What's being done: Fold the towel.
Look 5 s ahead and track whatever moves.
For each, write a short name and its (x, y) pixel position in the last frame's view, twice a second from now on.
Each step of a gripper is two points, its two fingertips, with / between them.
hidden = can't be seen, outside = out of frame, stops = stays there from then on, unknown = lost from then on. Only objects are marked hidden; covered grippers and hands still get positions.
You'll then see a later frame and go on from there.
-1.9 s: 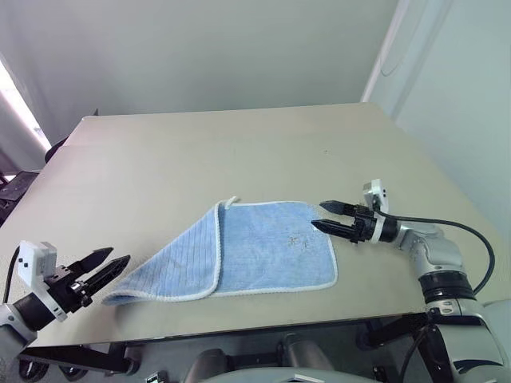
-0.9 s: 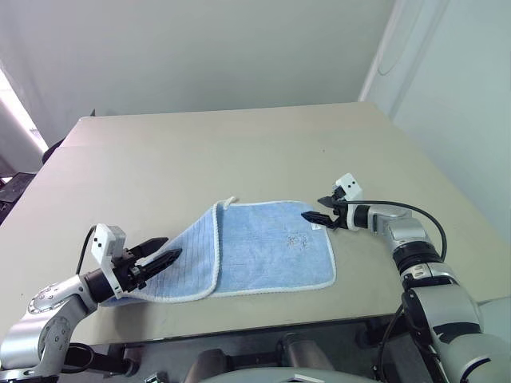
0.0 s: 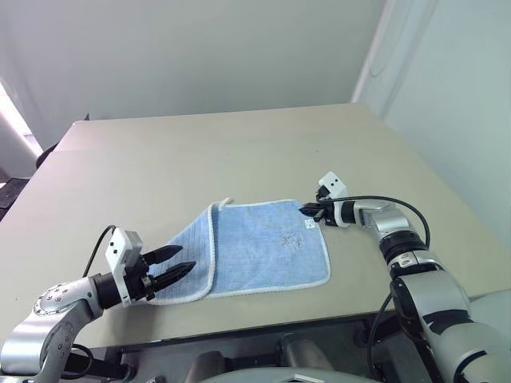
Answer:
light blue towel: (232, 255) (228, 255) (224, 254) (211, 252) (206, 212) (209, 145) (213, 168) (211, 210) (207, 238) (205, 244) (205, 243)
left gripper: (183, 247)/(196, 262) (201, 263)/(212, 282) (200, 266)/(206, 273) (160, 235)/(164, 237) (134, 176)/(137, 178) (114, 113)/(117, 114) (115, 155)/(119, 157) (110, 210)/(114, 211) (109, 229)/(112, 230) (102, 227)/(119, 232) (109, 207)/(129, 216)
right gripper: (303, 207)/(299, 210) (300, 207)/(297, 210) (299, 208)/(296, 210) (297, 207)/(294, 209) (301, 169)/(298, 172) (310, 108)/(306, 110) (313, 131)/(309, 133) (317, 184)/(312, 186) (308, 208)/(303, 211) (303, 201)/(290, 213) (319, 208)/(322, 217)

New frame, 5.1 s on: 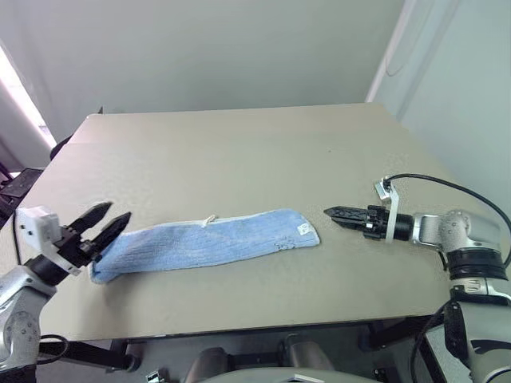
light blue towel: (205, 243) (205, 243) (204, 243) (206, 241) (232, 232) (243, 229) (233, 233) (217, 241) (212, 244) stops
left gripper: (112, 203)/(131, 212) (163, 240)/(176, 256) (169, 242)/(182, 258) (173, 238)/(187, 253) (174, 233)/(188, 247) (153, 234)/(169, 247) (125, 243)/(143, 253) (119, 246)/(138, 254) (118, 251)/(136, 259) (119, 253)/(136, 261) (126, 253)/(144, 262)
right gripper: (323, 211)/(331, 218) (305, 237)/(310, 249) (290, 221)/(302, 237) (295, 219)/(299, 222) (318, 198)/(322, 201) (324, 188)/(327, 190) (294, 191)/(297, 192) (251, 226)/(252, 228) (232, 219)/(231, 227) (235, 193)/(226, 214) (235, 211)/(222, 236)

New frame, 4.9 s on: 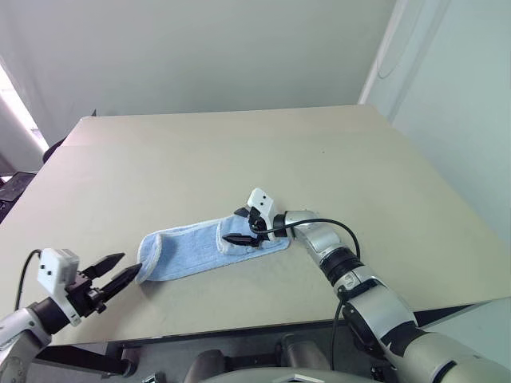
light blue towel: (211, 247) (209, 246) (208, 247) (209, 246) (213, 246) (213, 245) (198, 246) (175, 250) (192, 244) (211, 243) (214, 243)
left gripper: (125, 254)/(142, 264) (133, 249)/(152, 255) (115, 258)/(135, 259) (126, 265)/(146, 261) (147, 258)/(160, 254) (162, 257)/(167, 256) (141, 260)/(146, 259) (115, 256)/(120, 256) (163, 239)/(167, 238) (209, 237)/(213, 236) (224, 234)/(231, 245)
right gripper: (234, 212)/(222, 237) (237, 208)/(224, 231) (237, 210)/(225, 233) (233, 205)/(219, 226) (235, 199)/(220, 218) (239, 196)/(222, 213) (236, 194)/(220, 212) (243, 198)/(227, 215) (267, 208)/(254, 228) (285, 214)/(270, 231) (291, 213)/(274, 229)

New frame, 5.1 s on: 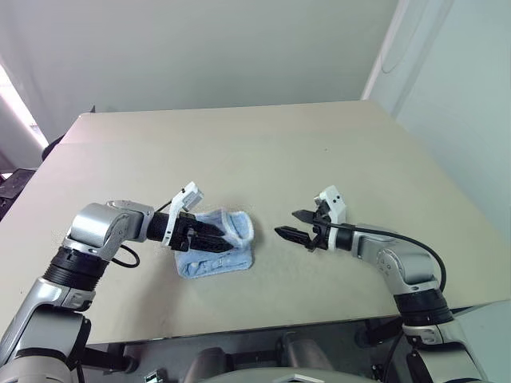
light blue towel: (214, 243) (213, 243) (220, 244) (221, 244) (219, 243) (215, 244) (210, 245) (207, 245) (198, 199) (200, 186) (204, 198)
left gripper: (225, 234)/(234, 247) (204, 210)/(212, 227) (229, 224)/(239, 244) (234, 224)/(243, 247) (182, 251)/(191, 276) (176, 265)/(187, 288) (175, 270)/(187, 293) (174, 271)/(187, 294) (147, 267)/(164, 283) (125, 254)/(145, 264) (125, 248)/(145, 257)
right gripper: (291, 213)/(275, 229) (287, 211)/(269, 227) (289, 208)/(271, 224) (288, 218)/(273, 234) (257, 242)/(263, 246) (236, 237)/(248, 245) (218, 240)/(233, 250) (221, 248)/(226, 251) (203, 192)/(209, 196) (199, 183)/(204, 188) (209, 198)/(213, 205)

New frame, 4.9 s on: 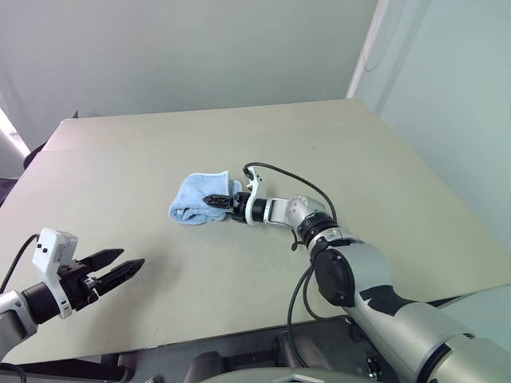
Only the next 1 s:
left gripper: (125, 250)/(145, 259) (127, 240)/(147, 249) (130, 230)/(150, 239)
right gripper: (202, 199)/(207, 203) (237, 198)/(236, 211) (272, 197)/(265, 219)

